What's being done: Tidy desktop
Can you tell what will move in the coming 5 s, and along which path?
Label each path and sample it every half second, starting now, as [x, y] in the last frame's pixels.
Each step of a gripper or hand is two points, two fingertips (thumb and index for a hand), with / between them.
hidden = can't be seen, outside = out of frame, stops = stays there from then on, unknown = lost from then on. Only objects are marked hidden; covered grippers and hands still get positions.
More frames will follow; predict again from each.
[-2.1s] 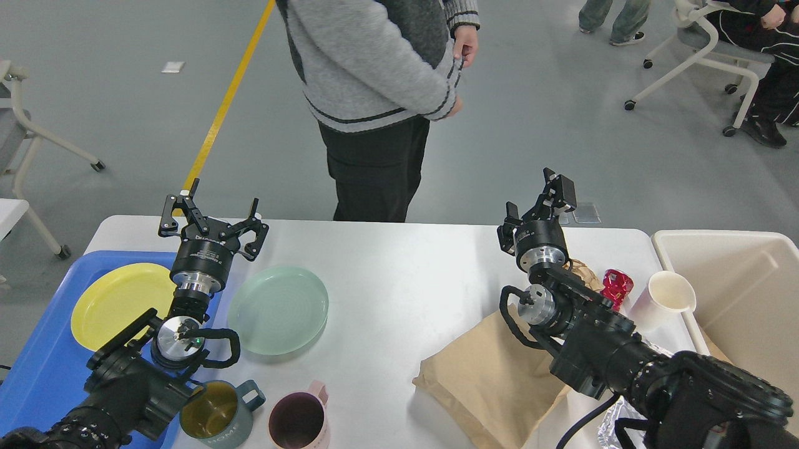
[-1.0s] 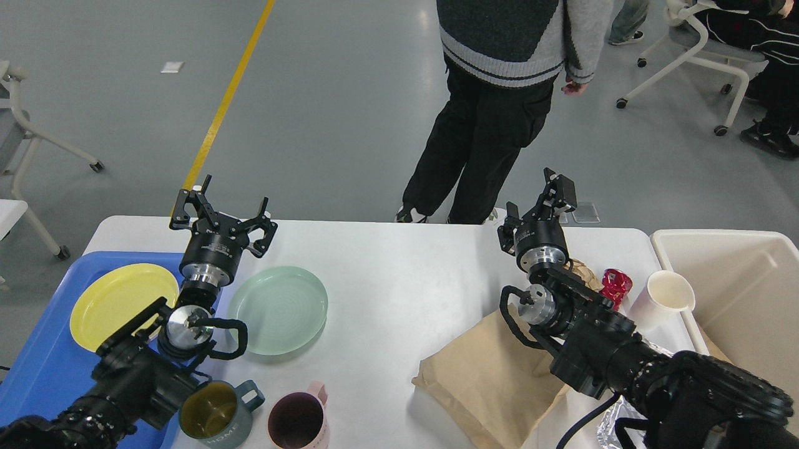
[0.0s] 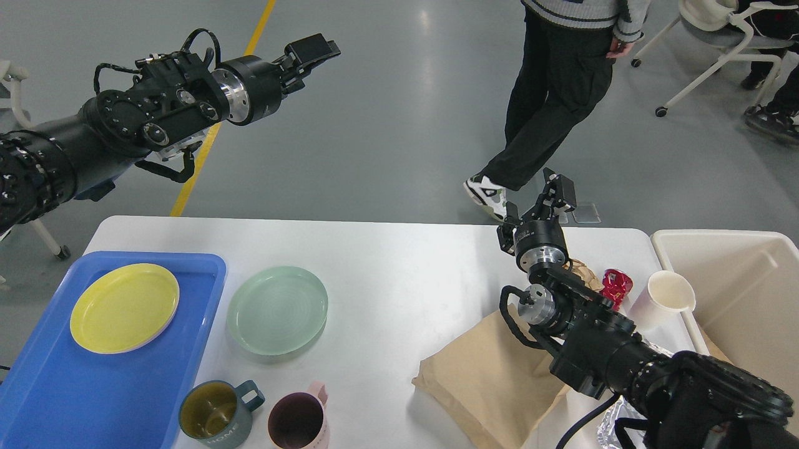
dark teal mug: [220, 414] [220, 414] [220, 414] [220, 414] [220, 414] [220, 414] [220, 414] [220, 414] [215, 413] [205, 410] [184, 392]
robot's left gripper: [335, 42]/[302, 73] [305, 162]/[254, 170] [295, 228]/[240, 239] [241, 344]/[181, 344] [194, 393]/[138, 381] [189, 405]/[136, 391] [208, 417]/[157, 405] [211, 412]/[161, 402] [199, 412]/[187, 410] [193, 410]/[193, 410] [169, 411]/[169, 411]

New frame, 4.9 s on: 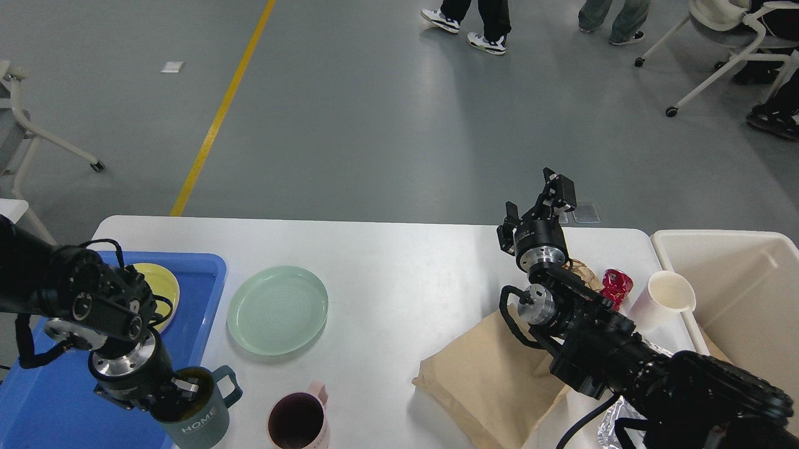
dark teal mug: [197, 408] [123, 330] [73, 357] [26, 394] [19, 412] stops
hand on the left: outside outside outside outside outside outside outside outside [521, 14]/[517, 20] [496, 24]/[492, 32] [449, 34]/[445, 41]
hand on the right: outside outside outside outside outside outside outside outside [632, 16]/[624, 26] [603, 36]/[599, 45] [545, 57]/[542, 66]
robot's left gripper: [179, 410]/[179, 410] [99, 335]/[99, 335] [42, 364]/[42, 364] outside [12, 405]/outside [9, 393]/outside [49, 285]/outside [233, 352]/[176, 349] [283, 404]/[230, 402] [296, 418]/[243, 418] [291, 430]/[243, 431]

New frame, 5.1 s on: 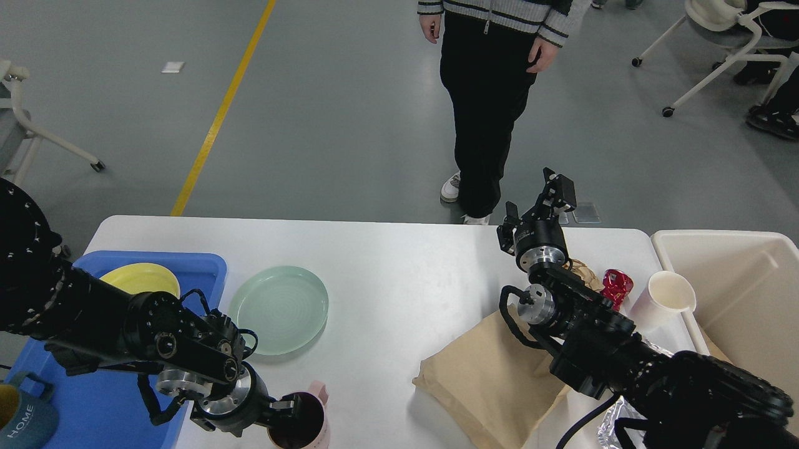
pink mug: [300, 420] [295, 419] [277, 414] [155, 387] [94, 401] [99, 407] [108, 411] stops
hand on the left: [437, 36]/[433, 42] [415, 46]/[410, 52] [373, 50]/[369, 58] outside outside outside outside outside outside outside outside
hand on the right: [531, 61]/[528, 71] [478, 90]/[477, 101] [413, 112]/[413, 120] [377, 103]/[378, 111] [319, 58]/[323, 67] [266, 37]/[270, 50] [215, 18]/[218, 37] outside outside outside outside
robot's left gripper: [291, 428]/[244, 430] [271, 428]/[269, 428] [265, 428]/[265, 428] [166, 378]/[166, 378] [65, 412]/[65, 412] [90, 408]/[72, 411] [109, 400]/[41, 412] [137, 349]/[77, 381] [208, 337]/[171, 381] [237, 343]/[203, 388] [200, 299]/[168, 342]

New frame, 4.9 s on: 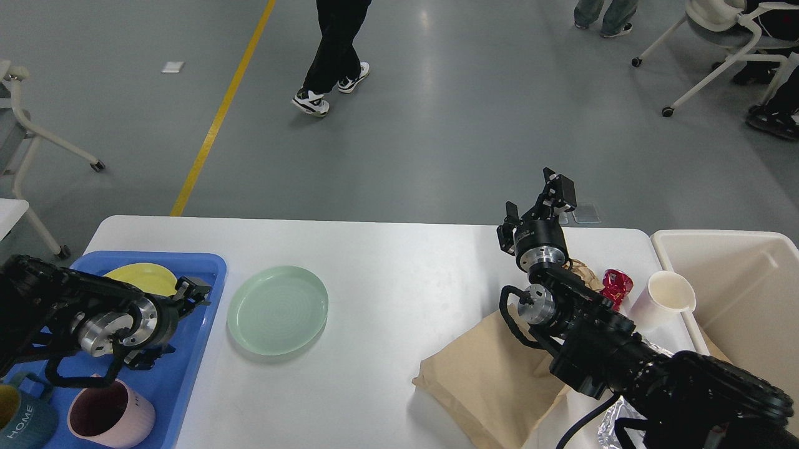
pale green plate: [278, 311] [278, 311] [278, 311] [278, 311] [278, 311] [278, 311] [278, 311] [279, 311] [298, 314] [185, 268] [88, 294]
robot's left gripper: [201, 300]/[169, 343] [215, 305]/[181, 346] [222, 320]/[188, 361] [223, 320]/[189, 361] [234, 315]/[201, 356] [261, 322]/[232, 358] [262, 336]/[248, 354] [260, 348]/[260, 348] [260, 348]/[260, 348] [128, 299]/[128, 299] [30, 326]/[30, 326]

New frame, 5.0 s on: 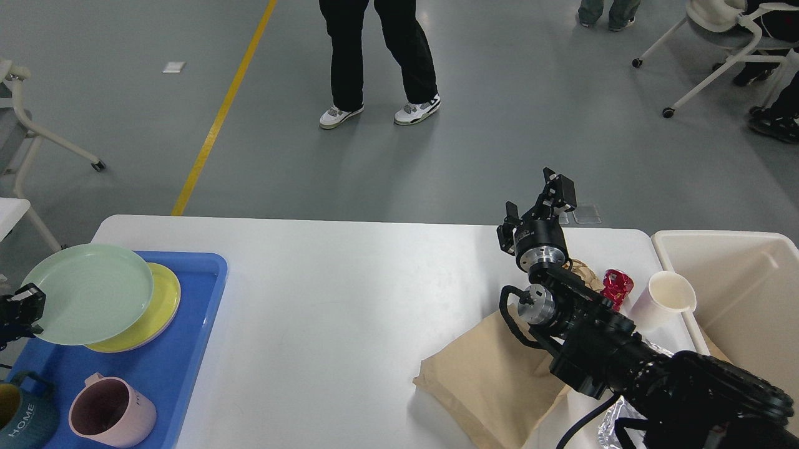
pale green plate: [87, 294] [112, 301] [123, 305] stops
robot's left gripper: [30, 326]/[30, 326] [72, 320]/[69, 322] [86, 309]/[49, 342] [89, 247]/[59, 294] [90, 231]/[64, 280] [180, 133]/[217, 174] [209, 151]/[254, 178] [189, 168]/[235, 194] [175, 171]/[224, 192] stops
robot's right gripper: [545, 169]/[511, 200] [545, 169]/[511, 200] [545, 169]/[511, 200] [545, 169]/[511, 200] [545, 169]/[512, 200] [545, 169]/[512, 200] [545, 169]/[511, 200] [545, 169]/[511, 200] [545, 169]/[511, 200] [541, 170]/[508, 201] [514, 57]/[504, 100]

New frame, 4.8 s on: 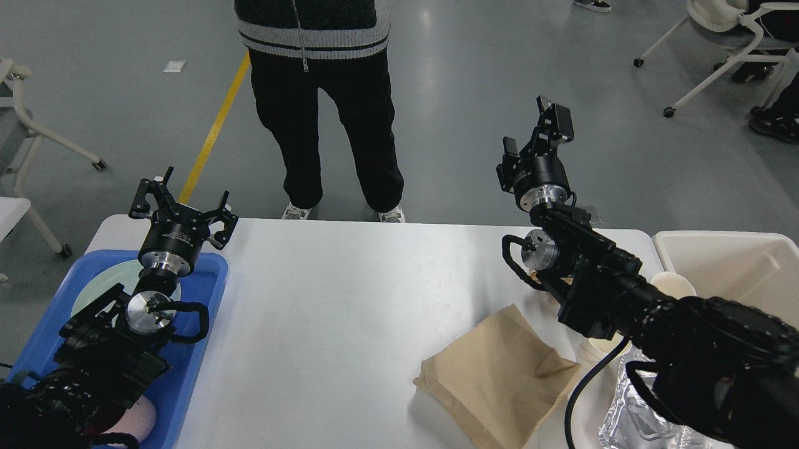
flat brown paper bag: [498, 378] [498, 378] [498, 378] [498, 378] [498, 378] [498, 378] [497, 378] [489, 387] [485, 388] [471, 329] [523, 230]
hand on the right: outside outside outside [212, 6]/[218, 15] [148, 1]/[154, 5] outside outside outside outside outside outside
robot's right gripper: [538, 99]/[507, 137] [509, 20]/[532, 52] [468, 195]/[508, 230] [507, 325]/[574, 337] [508, 325]/[570, 344] [544, 349]/[599, 377] [550, 388]/[599, 428] [533, 415]/[549, 438] [524, 406]/[524, 406] [520, 377]/[520, 377] [512, 229]/[512, 229]

